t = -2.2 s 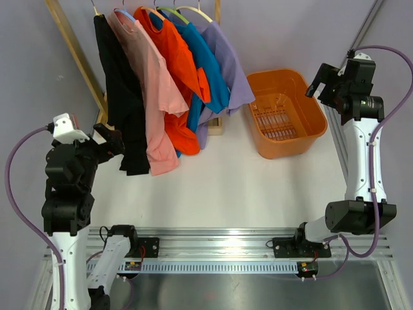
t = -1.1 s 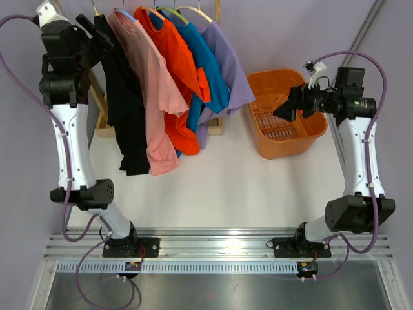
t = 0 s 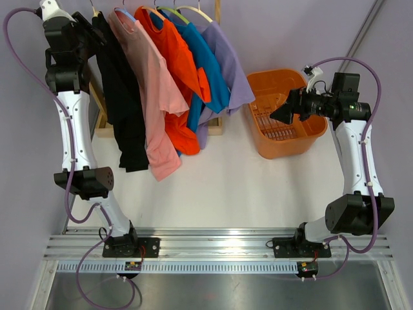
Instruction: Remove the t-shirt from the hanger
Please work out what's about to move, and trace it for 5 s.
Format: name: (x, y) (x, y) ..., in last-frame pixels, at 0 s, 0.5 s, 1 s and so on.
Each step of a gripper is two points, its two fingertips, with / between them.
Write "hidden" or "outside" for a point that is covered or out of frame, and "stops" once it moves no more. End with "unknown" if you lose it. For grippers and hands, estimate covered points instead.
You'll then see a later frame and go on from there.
black t-shirt: (123, 98) (123, 98) (122, 97) (121, 96) (121, 96) (121, 95) (120, 94) (120, 93) (118, 90) (115, 84) (116, 102)
yellow hanger: (101, 26) (101, 25) (99, 25) (97, 25) (97, 25) (97, 23) (97, 20) (97, 19) (95, 16) (90, 12) (93, 37)
robot's left gripper: (87, 40)/(98, 32) (92, 42)/(101, 31) (94, 39)/(100, 32) (94, 37)/(96, 36) (96, 35)/(98, 34) (96, 32)/(98, 31) (97, 28)/(98, 26) (97, 24)/(98, 23) (96, 23)/(97, 21) (93, 21)/(94, 20) (89, 48)/(90, 47)

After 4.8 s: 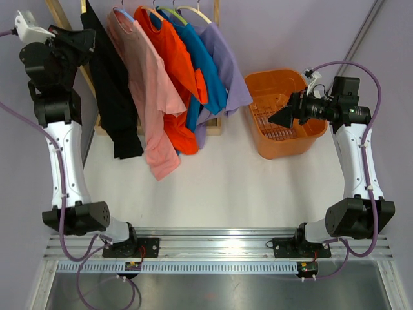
black t-shirt: (114, 84) (118, 122) (129, 161) (144, 173) (155, 173) (171, 176) (187, 178) (203, 180) (209, 181) stops
yellow hanger: (87, 13) (99, 64) (138, 116) (167, 146) (177, 145) (191, 150) (205, 156) (219, 162) stops
robot's left gripper: (90, 31)/(91, 29) (103, 83)/(104, 82) (135, 141)/(136, 140) (155, 165)/(156, 165) (161, 163)/(161, 163) (185, 160)/(186, 160) (188, 162)/(188, 162) (174, 141)/(182, 150) (207, 154)/(217, 171) (219, 148)/(225, 162) (223, 156)/(226, 162)
robot's right gripper: (269, 119)/(280, 114) (268, 128)/(276, 120) (251, 155)/(248, 132) (244, 158)/(236, 131) (218, 147)/(210, 122) (213, 154)/(205, 134) (220, 158)/(219, 156) (231, 166)/(231, 164) (230, 160)/(229, 158) (225, 164)/(224, 162) (224, 165)/(224, 163)

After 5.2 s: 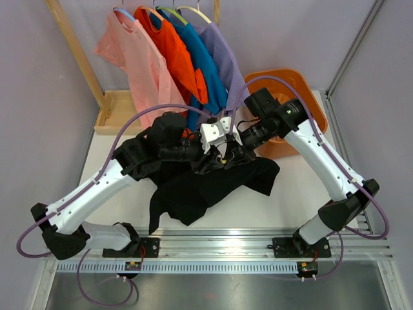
black t-shirt: (205, 182) (205, 183) (204, 184) (204, 186) (205, 187) (205, 187) (204, 187) (204, 187) (203, 187) (201, 179) (200, 171)
yellow hanger: (222, 161) (220, 163) (217, 165) (214, 168) (210, 169) (210, 169) (210, 167) (210, 167) (210, 166) (208, 157) (207, 147)
robot's left gripper: (221, 155)/(224, 165) (216, 164)/(218, 171) (217, 166)/(218, 169) (208, 175)/(209, 178) (206, 174)/(208, 176) (214, 161)/(219, 170) (215, 163)/(219, 171) (216, 165)/(218, 170) (216, 167)/(217, 169) (208, 162)/(210, 164) (209, 150)/(211, 150)
robot's right gripper: (224, 166)/(223, 164) (222, 167)/(221, 165) (222, 167)/(222, 165) (228, 167)/(224, 157) (225, 165)/(225, 165) (226, 164)/(226, 164) (226, 163)/(226, 163) (226, 163)/(226, 163) (226, 163)/(225, 162) (235, 142)/(235, 128) (233, 143)/(244, 138)

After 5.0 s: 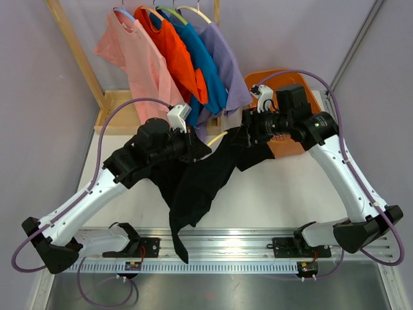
yellow hanger: (206, 147) (207, 145) (208, 143) (205, 141) (202, 139) (202, 138) (203, 138) (203, 142) (201, 146) (197, 147) (222, 151)
robot's left gripper: (209, 149)/(211, 149) (212, 146)/(213, 146) (212, 144)/(214, 144) (211, 144)/(213, 144) (206, 142)/(207, 141) (207, 140)/(208, 140) (206, 140)/(208, 139) (205, 144)/(207, 143) (205, 149)/(207, 149) (195, 151)/(197, 152) (190, 150)/(192, 151)
robot's right gripper: (232, 142)/(244, 138) (226, 132)/(237, 132) (224, 135)/(232, 134) (229, 133)/(229, 133) (220, 134)/(231, 133) (212, 131)/(222, 131) (219, 127)/(222, 127) (224, 121)/(224, 121) (240, 114)/(240, 114) (240, 120)/(240, 120) (252, 119)/(252, 119)

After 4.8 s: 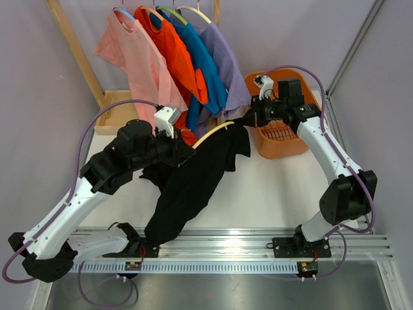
black t-shirt: (193, 176) (223, 164) (222, 167) (214, 169) (208, 170) (207, 169) (208, 167) (211, 168) (216, 171) (218, 170) (214, 169)
yellow hanger: (194, 147) (268, 159) (267, 161) (247, 161) (232, 161) (222, 164) (209, 168) (218, 167) (241, 163) (252, 161) (246, 158)
orange laundry basket: (285, 113) (298, 108) (296, 111) stops
robot's left gripper: (193, 150)/(195, 151) (180, 149)/(180, 149) (219, 160)/(221, 162) (237, 173)/(248, 187) (218, 166)/(238, 177) (217, 165)/(226, 168) (207, 169)/(214, 174) (213, 176)/(219, 183) (206, 178)/(211, 184) (210, 175)/(211, 175) (228, 168)/(243, 185)
robot's right gripper: (243, 122)/(243, 122) (277, 121)/(277, 121) (265, 123)/(265, 123) (244, 120)/(244, 120) (233, 105)/(233, 105) (232, 105)/(232, 105) (240, 110)/(240, 110) (242, 105)/(242, 105) (247, 121)/(247, 121) (251, 126)/(251, 126) (242, 108)/(242, 108)

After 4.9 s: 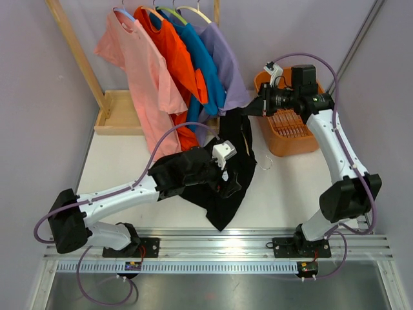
black t-shirt: (215, 169) (211, 166) (208, 163) (207, 162) (206, 162) (206, 163) (206, 165) (204, 173) (201, 181) (194, 183) (188, 184)
yellow hanger: (247, 158) (238, 159) (232, 160) (231, 159) (229, 159) (219, 162) (210, 165) (208, 171) (205, 172) (194, 169) (181, 166)
robot's left gripper: (227, 170)/(241, 186) (228, 158)/(249, 173) (220, 160)/(242, 172) (225, 162)/(247, 173) (223, 156)/(245, 163) (221, 155)/(230, 157) (202, 164)/(210, 170) (213, 178)/(218, 187) (201, 182)/(206, 190) (195, 178)/(200, 187) (186, 170)/(191, 180)
robot's right gripper: (243, 112)/(243, 112) (232, 100)/(232, 100) (233, 94)/(233, 94) (230, 90)/(230, 90) (227, 90)/(227, 90) (227, 91)/(227, 91) (245, 109)/(245, 109) (238, 113)/(238, 113) (248, 131)/(248, 131) (251, 136)/(253, 121) (250, 141)/(247, 121)

